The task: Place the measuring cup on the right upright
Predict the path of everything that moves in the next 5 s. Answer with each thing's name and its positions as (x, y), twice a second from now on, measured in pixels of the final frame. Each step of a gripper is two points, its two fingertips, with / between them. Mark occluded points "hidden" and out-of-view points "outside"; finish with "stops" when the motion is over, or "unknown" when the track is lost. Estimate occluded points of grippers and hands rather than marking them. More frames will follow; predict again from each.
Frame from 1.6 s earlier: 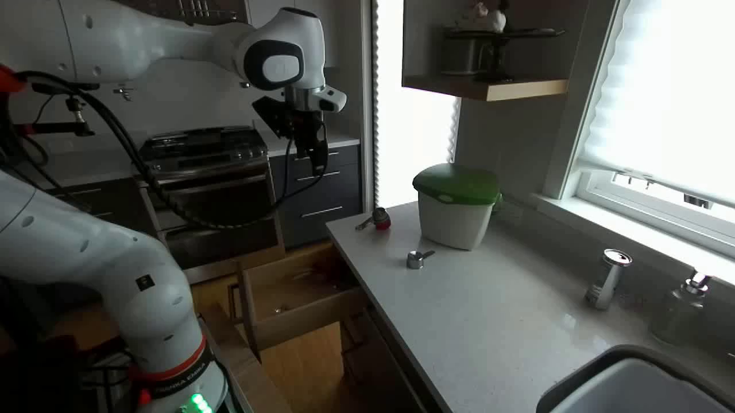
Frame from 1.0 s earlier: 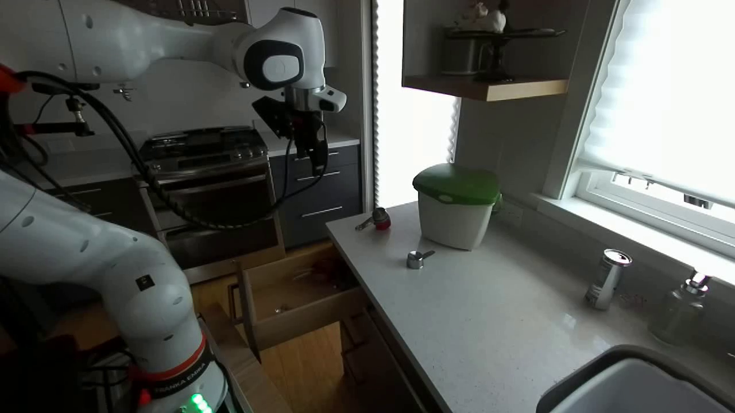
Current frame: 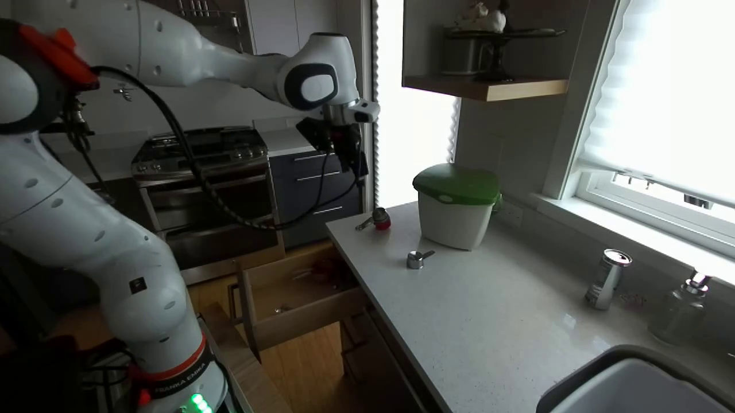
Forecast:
small silver measuring cup: (418, 259) (418, 259) (418, 259) (418, 259) (418, 259) (418, 259) (418, 259) (418, 259) (418, 259) (416, 257) (401, 245)
gripper: (362, 187)/(348, 174) (393, 218)/(379, 207) (406, 243)/(392, 231) (410, 250)/(395, 237) (410, 250)/(396, 238) (414, 255)/(399, 242) (420, 260)/(405, 247) (424, 262)/(408, 249) (423, 263)/(412, 253) (422, 260)/(412, 252) (408, 249)/(400, 239)

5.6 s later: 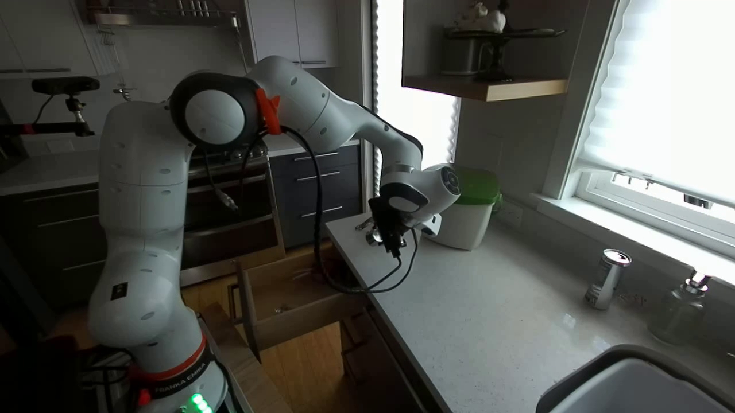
gripper: (382, 245)/(376, 231) (373, 245)/(370, 231) (378, 247)/(376, 233) (381, 253)/(380, 238) (386, 255)/(384, 237) (388, 256)/(386, 235) (402, 260)/(396, 234) (404, 243)/(389, 224) (396, 236)/(377, 225) (395, 239)/(377, 228) (390, 245)/(374, 236)

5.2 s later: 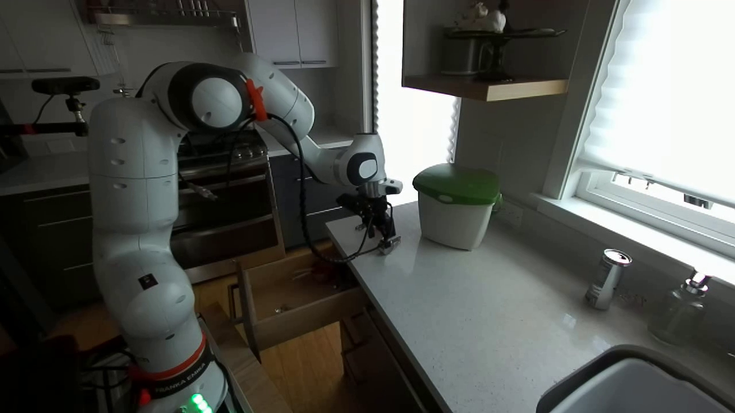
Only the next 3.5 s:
gripper: (389, 247)/(374, 238) (394, 246)/(380, 239) (399, 247)/(386, 242) (409, 245)/(396, 240) (408, 246)/(395, 240) (396, 230)/(380, 223) (379, 212)/(365, 204) (355, 200)/(344, 192)

